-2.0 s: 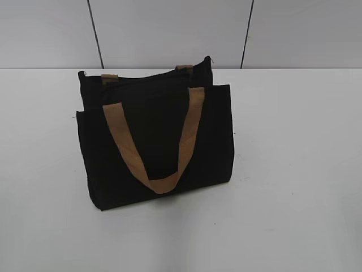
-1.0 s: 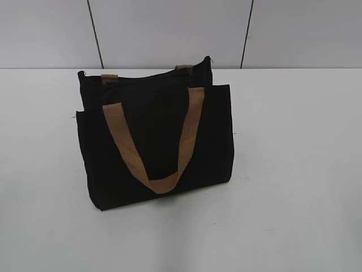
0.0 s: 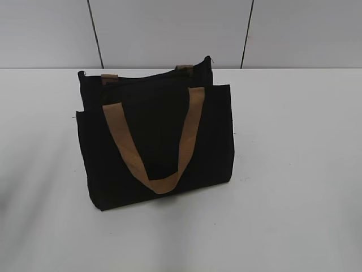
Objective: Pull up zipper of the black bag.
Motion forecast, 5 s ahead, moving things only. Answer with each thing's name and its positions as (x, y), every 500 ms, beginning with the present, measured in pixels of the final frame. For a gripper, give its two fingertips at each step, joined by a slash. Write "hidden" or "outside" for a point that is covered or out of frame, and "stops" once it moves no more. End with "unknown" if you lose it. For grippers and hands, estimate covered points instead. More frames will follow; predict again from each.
robot's left gripper: outside outside/(19, 114) (21, 128)/(48, 131) (52, 151)/(76, 158) (65, 152)/(86, 159) (82, 150)/(100, 157) (85, 156)/(99, 162) (93, 149)/(106, 155) (96, 151)/(103, 154) (95, 145)/(95, 146) (60, 97)/(60, 97)

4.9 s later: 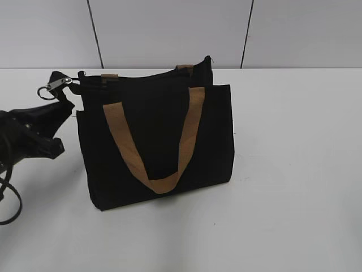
metal zipper pull with ring: (54, 87) (77, 99) (78, 99) (80, 99) (81, 96) (81, 92) (79, 91) (80, 89) (83, 85) stops
robot's left gripper: (65, 107)/(65, 107) (46, 84)/(46, 84) (49, 83)/(49, 83) (51, 84)/(51, 84) (58, 85)/(58, 85) (59, 64)/(59, 64) (60, 70)/(60, 70) (67, 62)/(67, 62) (71, 49)/(71, 49) (72, 46)/(72, 46) (72, 46)/(72, 46)
robot's right gripper: outside outside outside outside (280, 122)/(295, 98) (152, 104)/(169, 82) (91, 115)/(105, 98) (80, 104)/(97, 92) (75, 109)/(94, 98) (80, 95)/(93, 90) (90, 87)/(91, 87)

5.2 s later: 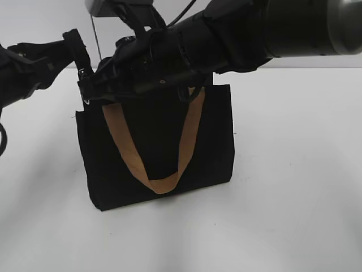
metal zipper pull with ring: (84, 86) (85, 85) (84, 83) (88, 83) (94, 84) (100, 85) (107, 89) (139, 85) (171, 80) (201, 76) (193, 80)
robot's left gripper: (74, 47)/(74, 47) (74, 44)/(74, 44) (73, 38)/(73, 38) (70, 62)/(70, 62) (50, 77)/(50, 77) (43, 95)/(43, 95) (26, 102)/(26, 102) (25, 102)/(25, 102) (25, 102)/(25, 102) (25, 102)/(25, 102) outside/(16, 103)
robot's right gripper: (89, 89)/(89, 89) (81, 94)/(95, 89) (86, 99)/(90, 97) (87, 91)/(87, 91) (106, 87)/(106, 87) (116, 87)/(116, 87) (123, 92)/(123, 92) (186, 71)/(186, 71) (213, 71)/(213, 71) (219, 77)/(219, 77) (225, 64)/(241, 60)

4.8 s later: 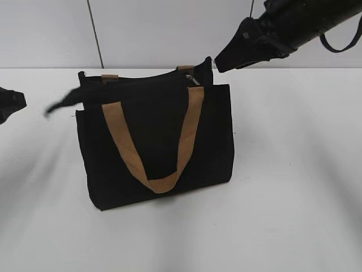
robot's left gripper: (6, 103)/(24, 100) outside/(20, 114) outside outside stops
robot's right gripper: (219, 66)/(233, 63) (241, 64)/(259, 57) (282, 42)/(303, 32) outside outside stops

